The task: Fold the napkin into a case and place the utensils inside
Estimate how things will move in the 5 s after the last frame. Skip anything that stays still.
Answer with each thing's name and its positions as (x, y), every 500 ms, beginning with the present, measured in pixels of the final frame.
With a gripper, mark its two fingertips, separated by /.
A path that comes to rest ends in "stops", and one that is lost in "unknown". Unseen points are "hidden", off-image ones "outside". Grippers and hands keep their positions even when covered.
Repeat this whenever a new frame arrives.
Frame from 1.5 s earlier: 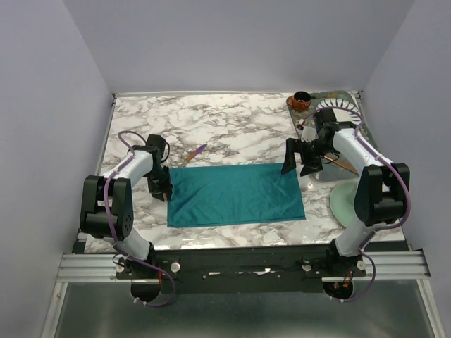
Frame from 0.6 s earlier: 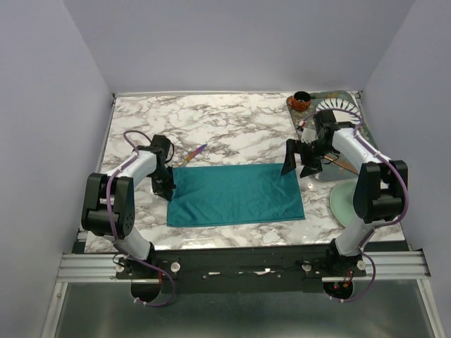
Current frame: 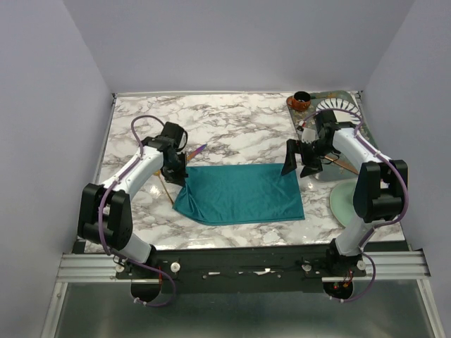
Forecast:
teal cloth napkin: (241, 194) (250, 194) (259, 194) (264, 193) stops
robot's left gripper: (185, 184)/(185, 184) (234, 175)/(234, 175) (267, 183)/(267, 183) (256, 183)/(266, 182) (238, 182)/(248, 182) (245, 190)/(254, 189) (248, 188)/(256, 187) (261, 192)/(263, 193) (261, 193)/(270, 196) (244, 188)/(253, 191) (251, 194)/(258, 195)
robot's right gripper: (283, 174)/(300, 176) (289, 173)/(304, 177) (292, 174)/(306, 181) (291, 176)/(301, 183) (279, 177)/(289, 184) (276, 178)/(285, 184) (276, 178)/(282, 182) (275, 178)/(282, 183) (276, 180)/(282, 183) stops

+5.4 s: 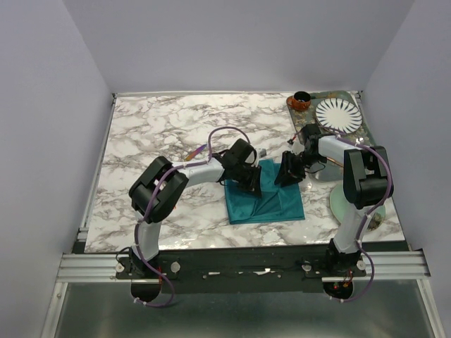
robot's left gripper: (259, 195)/(261, 196) (252, 194)/(256, 194) (255, 193)/(255, 193) (269, 202)/(269, 202) (263, 196)/(270, 200) (250, 195)/(258, 197) (258, 196)/(258, 196) (271, 205)/(275, 208) (260, 185)/(268, 191) (264, 149)/(270, 160) (265, 160)/(267, 171)
robot's right gripper: (275, 183)/(281, 186) (275, 183)/(281, 186) (274, 183)/(281, 186) (274, 183)/(283, 188) (274, 184)/(284, 188) (275, 183)/(285, 187) (277, 182)/(287, 187) (279, 181)/(289, 186) (280, 181)/(288, 184) (281, 178)/(286, 181) (280, 175)/(287, 178)

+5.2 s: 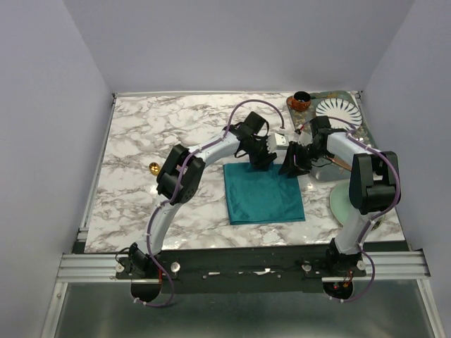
robot's left gripper: (266, 161)/(267, 170) (266, 160)/(267, 170) (268, 157)/(270, 167) (269, 165)/(269, 165) (267, 160)/(267, 160) (267, 159)/(267, 159) (266, 158)/(266, 158) (266, 158)/(266, 158) (266, 158)/(266, 158) (266, 158)/(266, 159) (249, 142)/(255, 154)
robot's right gripper: (280, 173)/(288, 176) (279, 171)/(288, 174) (279, 171)/(288, 175) (277, 170)/(289, 173) (274, 168)/(284, 170) (268, 172)/(276, 174) (269, 182)/(272, 184) (269, 178)/(276, 181) (270, 178)/(274, 180) (273, 181)/(273, 181) (278, 179)/(278, 179)

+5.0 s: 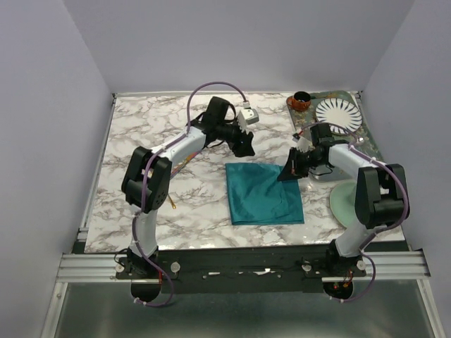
teal cloth napkin: (264, 194) (266, 194) (268, 194) (268, 194) (268, 195) (262, 195) (249, 196) (250, 191) stops
robot's left gripper: (249, 142)/(255, 154) (234, 163)/(243, 172) (229, 172)/(240, 180) (228, 178)/(238, 185) (225, 179)/(236, 186) (210, 181)/(222, 183) (195, 173)/(207, 172) (193, 168)/(205, 168) (192, 157)/(205, 158) (181, 144)/(199, 150) (204, 159)/(218, 162)
robot's right gripper: (278, 179)/(278, 179) (288, 189)/(288, 189) (293, 186)/(293, 186) (296, 188)/(298, 188) (297, 187)/(303, 187) (294, 192)/(294, 192) (275, 191)/(275, 191) (279, 185)/(279, 185) (276, 181)/(276, 181) (270, 171)/(285, 179) (271, 147)/(283, 147)

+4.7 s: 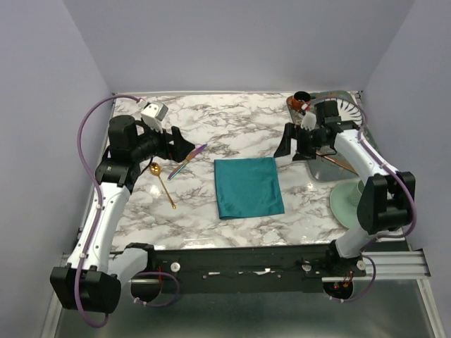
robot's left gripper: (174, 136)/(193, 144) (222, 186)/(235, 185) (232, 200)/(243, 194) (233, 202)/(242, 194) (237, 208)/(245, 203) (236, 213)/(244, 206) (231, 172)/(240, 166) (227, 166)/(235, 156) (215, 149)/(229, 154) (219, 198)/(223, 222) (221, 198)/(221, 220)
robot's right gripper: (275, 156)/(291, 160) (258, 156)/(268, 158) (245, 157)/(253, 163) (245, 158)/(254, 166) (246, 158)/(254, 166) (246, 158)/(254, 166) (247, 154)/(256, 161) (251, 152)/(259, 161) (256, 147)/(266, 151) (256, 149)/(268, 149) (256, 157)/(267, 156)

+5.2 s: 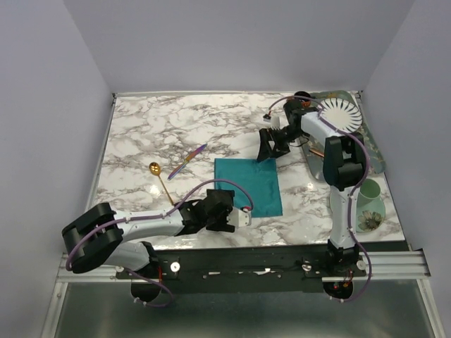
robot's left gripper: (219, 194)/(219, 216) (201, 171)/(204, 192) (195, 162)/(200, 183) (195, 168)/(202, 190) (217, 219)/(213, 237) (228, 228)/(225, 236) (232, 228)/(230, 232) (233, 227)/(233, 227) (241, 205)/(241, 205) (248, 173)/(248, 173) (250, 164)/(250, 164)
robot's right gripper: (258, 162)/(269, 161) (263, 185)/(275, 187) (267, 201)/(281, 206) (274, 189)/(285, 189) (273, 204)/(279, 204) (274, 205)/(280, 206) (274, 205)/(280, 206) (274, 205)/(280, 206) (270, 199)/(281, 200) (271, 190)/(284, 190) (274, 188)/(288, 189)

